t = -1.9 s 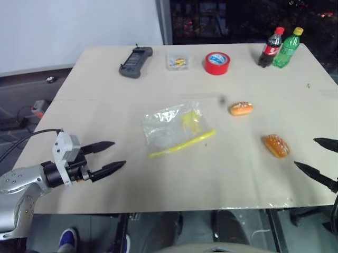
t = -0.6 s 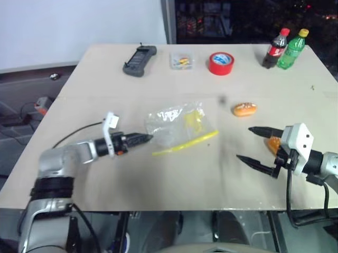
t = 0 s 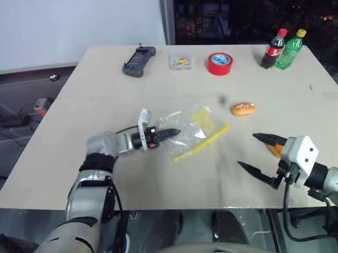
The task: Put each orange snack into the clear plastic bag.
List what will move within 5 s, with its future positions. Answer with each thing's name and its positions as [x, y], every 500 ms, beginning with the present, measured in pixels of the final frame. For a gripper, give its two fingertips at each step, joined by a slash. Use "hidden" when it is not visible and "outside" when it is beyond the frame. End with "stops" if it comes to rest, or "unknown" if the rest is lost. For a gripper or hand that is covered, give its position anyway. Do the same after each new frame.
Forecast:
clear plastic bag with yellow zipper: [191, 132] [191, 120] [191, 108] [190, 105] [182, 102] [179, 100] [184, 99] [189, 98] [186, 101] [184, 103] [183, 103]
orange sesame bread roll: [277, 147] [276, 146] [275, 145] hidden hidden hidden hidden hidden [269, 141] hidden hidden
orange hot dog bun: [243, 109] [242, 109] [240, 108] [236, 107] [235, 107] stops
left gripper: [179, 130]/[181, 132] [180, 118]/[181, 119] [180, 105]/[182, 107] [164, 108]/[171, 115] [170, 110]/[179, 123] [178, 107]/[185, 119] [176, 102]/[180, 109] [173, 97]/[175, 99] [178, 106]/[179, 108] [177, 115]/[178, 118] [176, 120]/[177, 123]
right gripper: [252, 135]/[237, 161] [233, 121]/[224, 141] [215, 107]/[212, 120] [211, 100]/[210, 105] [205, 94]/[204, 97] [201, 93]/[199, 95] [204, 95]/[199, 98] [207, 98]/[200, 101] [197, 98]/[195, 100] [199, 96]/[197, 98] [194, 97]/[192, 100]

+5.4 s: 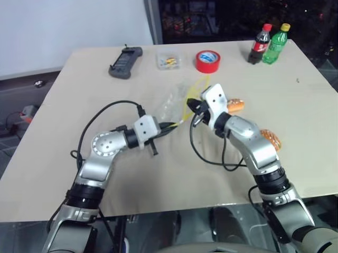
clear plastic bag with yellow zipper: [182, 103] [179, 111] [178, 113] [178, 104] [188, 104] [194, 107] [193, 108] [189, 110] [184, 111] [179, 113] [177, 112]
orange sesame bread roll: [269, 140] [269, 140] [269, 140] [269, 140] [271, 141] [272, 142] [245, 131] [213, 120] [200, 119] [188, 117] [184, 115]
left gripper: [176, 123]/[177, 125] [178, 125]/[179, 128] [168, 126]/[169, 128] [165, 115]/[166, 118] [168, 111]/[170, 114] [171, 114]/[173, 117] [172, 116]/[173, 119] [174, 122]/[176, 125] [172, 125]/[174, 128] [170, 129]/[172, 131] [165, 122]/[166, 124]
right gripper: [189, 99]/[187, 102] [194, 116]/[191, 119] [189, 112]/[186, 124] [205, 96]/[194, 115] [254, 114]/[237, 128] [279, 134]/[266, 144] [252, 129]/[242, 136] [221, 120]/[212, 127] [211, 117]/[200, 125] [201, 114]/[189, 124] [211, 106]/[202, 118]

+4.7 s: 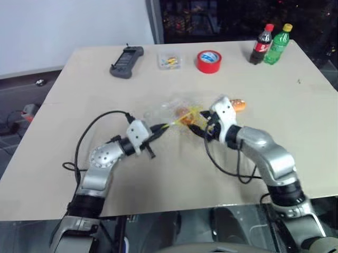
clear plastic bag with yellow zipper: [177, 114] [177, 110] [176, 109] [175, 109] [174, 109] [172, 109] [171, 109] [172, 110] [169, 112] [164, 115] [161, 118]
orange sesame bread roll: [185, 116] [183, 115] [182, 114] [181, 114] [180, 114] [179, 114] [178, 114] [179, 114] [176, 114] [168, 113] [165, 114]
orange hot dog bun: [234, 106] [233, 105] [232, 105] [232, 106] hidden [228, 99] [226, 96] [224, 92] [203, 109] [181, 120] [187, 115]
left gripper: [168, 124]/[170, 126] [162, 120]/[164, 123] [160, 119]/[162, 121] [160, 120]/[162, 122] [159, 120]/[161, 123] [158, 121]/[160, 123] [158, 121]/[160, 123] [157, 120]/[159, 122] [158, 125]/[160, 127] [160, 130]/[162, 132] [159, 135]/[161, 137]
right gripper: [200, 112]/[187, 125] [219, 102]/[211, 113] [225, 99]/[220, 110] [222, 100]/[218, 114] [213, 99]/[208, 110] [219, 95]/[213, 106] [232, 93]/[224, 102] [231, 93]/[223, 98] [211, 108]/[204, 115] [189, 119]/[182, 126] [194, 112]/[189, 121]

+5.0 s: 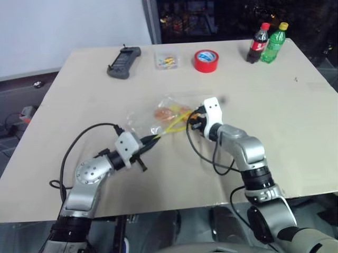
clear plastic bag with yellow zipper: [161, 118] [157, 121] [161, 118] [161, 118] [162, 118] [173, 116] [186, 115] [193, 115] [192, 115] [191, 115] [192, 110]
orange sesame bread roll: [165, 114] [154, 121] [155, 119] [157, 122] [156, 124] [172, 119] [190, 114] [199, 113] [198, 112] [198, 112] [194, 111]
orange hot dog bun: [187, 115] [171, 115] [170, 117] [173, 119] [173, 120] [186, 121] [200, 124] hidden [206, 126] [206, 126] hidden
left gripper: [159, 135]/[161, 137] [161, 135]/[162, 138] [153, 123]/[156, 125] [146, 120]/[148, 123] [145, 121]/[148, 124] [155, 115]/[157, 118] [166, 112]/[168, 114] [172, 111]/[174, 114] [172, 113]/[174, 115] [172, 112]/[174, 115] [169, 106]/[171, 108]
right gripper: [194, 112]/[189, 121] [177, 114]/[171, 124] [201, 111]/[192, 128] [188, 102]/[185, 120] [184, 112]/[185, 115] [201, 114]/[199, 122] [221, 115]/[216, 128] [193, 109]/[189, 125] [176, 110]/[175, 116] [175, 111]/[175, 114] [198, 109]/[198, 112]

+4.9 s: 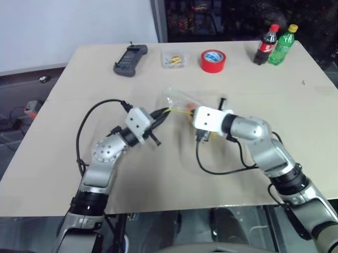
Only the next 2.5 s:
clear plastic bag with yellow zipper: [190, 112] [199, 104] [208, 94] [211, 115] [214, 127] [226, 129]
orange sesame bread roll: [194, 111] [195, 109] [213, 100] [216, 114] [217, 117] [228, 119]
orange hot dog bun: hidden [210, 101] [226, 88] [233, 119] [234, 122] [245, 125]
left gripper: [168, 108]/[171, 111] [173, 96]/[175, 100] [183, 83]/[186, 86] [168, 116]/[179, 136] [146, 122]/[158, 142] [147, 120]/[160, 140]
right gripper: [191, 111]/[191, 114] [226, 101]/[226, 104] [243, 75]/[243, 79] [260, 113]/[248, 130] [285, 118]/[264, 138] [281, 107]/[260, 126]

